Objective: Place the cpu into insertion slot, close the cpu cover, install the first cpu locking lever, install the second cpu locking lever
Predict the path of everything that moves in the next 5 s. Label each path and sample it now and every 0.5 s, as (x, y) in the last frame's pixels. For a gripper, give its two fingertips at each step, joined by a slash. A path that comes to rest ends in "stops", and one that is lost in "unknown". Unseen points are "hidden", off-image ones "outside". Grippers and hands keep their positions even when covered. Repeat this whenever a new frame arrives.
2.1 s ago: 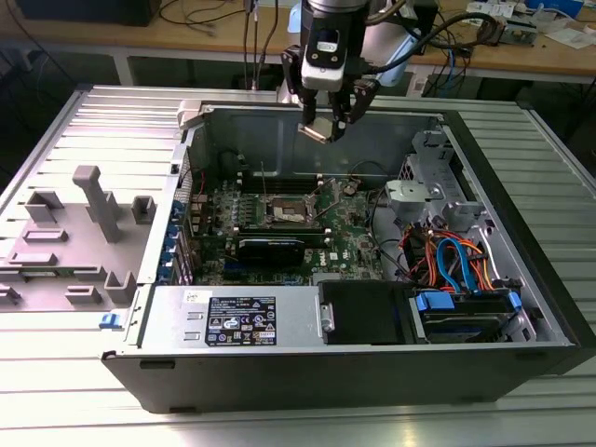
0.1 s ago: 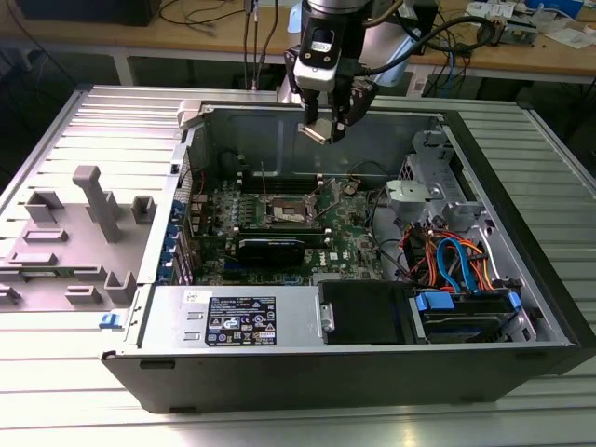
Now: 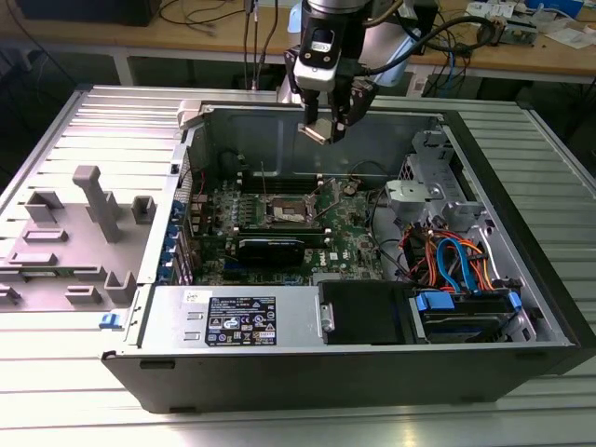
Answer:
gripper: (334, 140)/(312, 126) (334, 142)/(313, 126) (333, 143)/(314, 127) (333, 145)/(315, 129) (332, 149)/(316, 132) stops

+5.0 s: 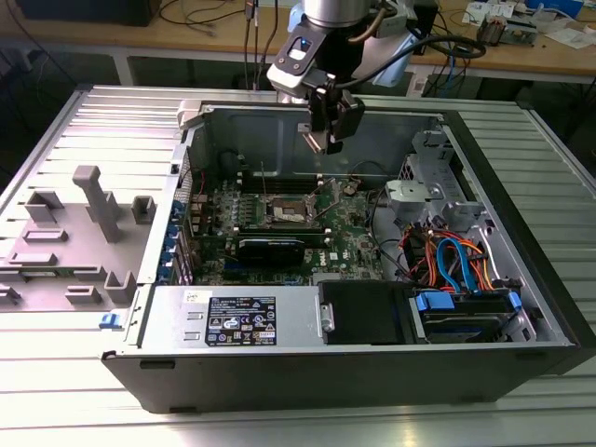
silver CPU chip: (321, 141) (321, 141) (321, 141) (321, 143) (321, 145) (321, 147) (321, 149) (321, 150) (321, 152) stops
gripper: (331, 152)/(318, 134) (331, 152)/(318, 134) (331, 152)/(318, 134) (331, 152)/(318, 134) (330, 153)/(319, 135) (329, 158)/(319, 139) (329, 159)/(319, 140) (329, 159)/(319, 140) (329, 160)/(319, 141) (327, 165)/(320, 146) (321, 167)/(315, 148)

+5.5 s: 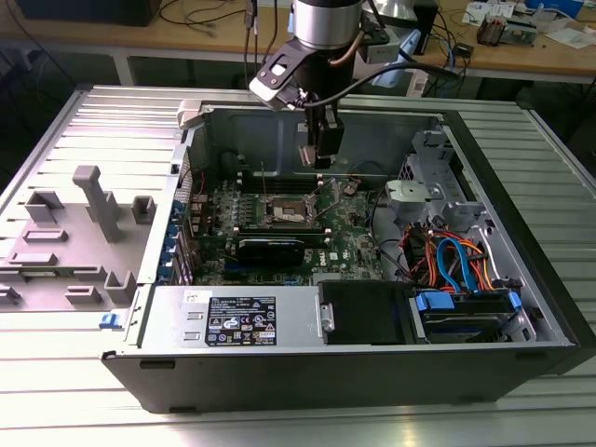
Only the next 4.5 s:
silver CPU chip: (315, 156) (315, 156) (313, 156) (307, 158) (304, 159) (304, 160) (304, 160) (304, 161) (303, 165) (302, 170)
gripper: (321, 167)/(315, 148) (320, 168)/(314, 149) (320, 168)/(314, 149) (312, 170)/(308, 151) (309, 171)/(305, 152) (308, 172)/(304, 153) (308, 172)/(304, 153) (308, 173)/(304, 154) (307, 179)/(304, 160) (304, 182)/(301, 163)

